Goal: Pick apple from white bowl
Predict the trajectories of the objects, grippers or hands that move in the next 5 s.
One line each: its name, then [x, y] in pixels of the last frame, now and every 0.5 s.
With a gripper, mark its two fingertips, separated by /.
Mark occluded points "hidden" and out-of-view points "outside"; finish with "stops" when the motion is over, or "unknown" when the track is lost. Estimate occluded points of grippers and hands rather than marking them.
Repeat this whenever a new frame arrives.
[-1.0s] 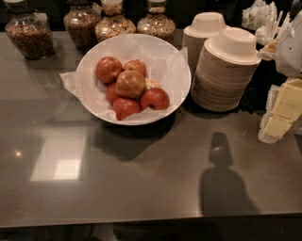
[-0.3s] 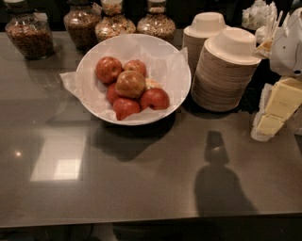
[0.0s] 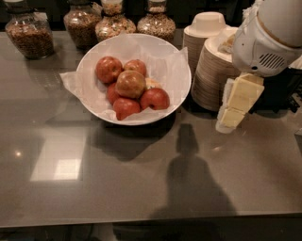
yellow two-finger gripper: [224, 129]/[219, 48] [186, 121]/[180, 43] [179, 116]/[177, 40] [156, 101]/[157, 32] [137, 90]/[143, 40] [133, 89]/[138, 50] [131, 96]/[135, 55] [127, 98]/[128, 64] [125, 100]/[125, 68] [125, 101]/[126, 70] [126, 101]/[127, 71]

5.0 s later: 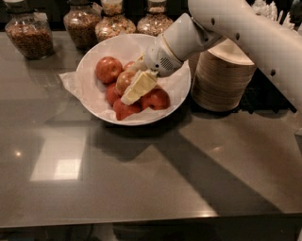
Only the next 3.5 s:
red-green apple: [131, 85] [131, 85] [130, 84] [133, 75] [137, 66] [139, 62] [140, 68] [141, 73]
yellow two-finger gripper: [126, 101]/[127, 71] [125, 100]/[127, 72] [125, 96]/[127, 72] [129, 88]/[131, 62] [134, 80]/[134, 52] [138, 77]/[136, 48] [140, 85]/[135, 53] [142, 91]/[135, 56]

